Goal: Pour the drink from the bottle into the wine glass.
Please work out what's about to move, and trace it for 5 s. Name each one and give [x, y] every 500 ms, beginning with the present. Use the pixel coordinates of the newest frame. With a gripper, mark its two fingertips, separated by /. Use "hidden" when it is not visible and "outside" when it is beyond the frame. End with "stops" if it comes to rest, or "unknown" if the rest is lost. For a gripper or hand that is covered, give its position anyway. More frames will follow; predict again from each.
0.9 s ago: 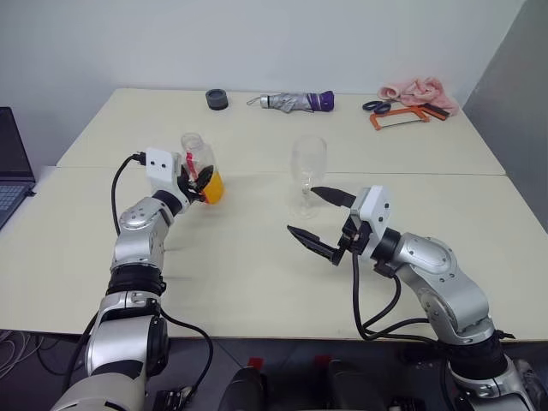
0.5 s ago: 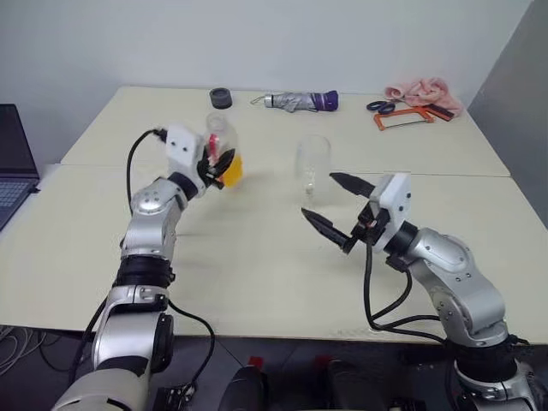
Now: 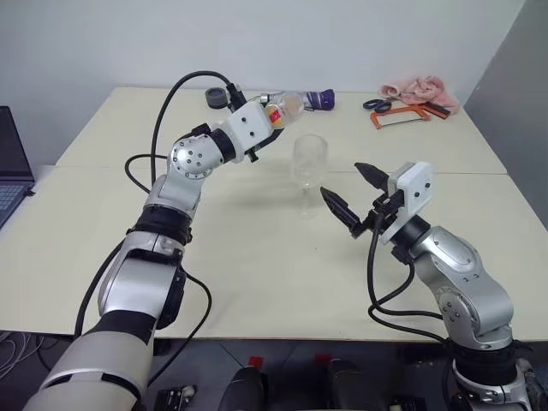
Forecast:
clear plastic juice bottle: [267, 117] [269, 114] [272, 106] [274, 96] [273, 89] [273, 90] [273, 88] [273, 86] [272, 83] stops
left gripper: [259, 104]/[284, 127] [277, 100]/[279, 129] [281, 94]/[278, 124] [284, 83]/[280, 114] [284, 74]/[279, 107] [283, 76]/[278, 108] [283, 75]/[278, 107] [283, 73]/[278, 105] [283, 70]/[278, 103] stops
right gripper: [320, 187]/[355, 164] [322, 185]/[356, 163] [323, 189]/[358, 166] [324, 193]/[358, 170] [324, 194]/[357, 172] [322, 196]/[355, 175] [319, 197]/[353, 176] stops

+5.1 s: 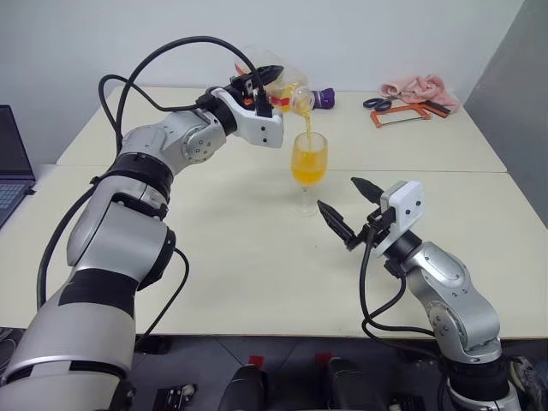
clear plastic juice bottle: [272, 80] [272, 80] [271, 76] [271, 81] [208, 124] [194, 156] [189, 162] stops
left gripper: [283, 67]/[278, 100] [284, 68]/[278, 100] [283, 63]/[279, 95] [273, 59]/[283, 90] [188, 118]/[219, 122] [173, 150]/[203, 150] [161, 168]/[211, 171] [162, 175]/[210, 181] [160, 192]/[205, 195] stops
right gripper: [318, 200]/[351, 177] [317, 200]/[351, 177] [317, 200]/[350, 177] [318, 200]/[351, 177] [292, 211]/[320, 180] [282, 216]/[308, 186] [285, 220]/[310, 190] [306, 226]/[333, 202] [337, 216]/[370, 204] [342, 214]/[377, 203] [349, 209]/[385, 199]

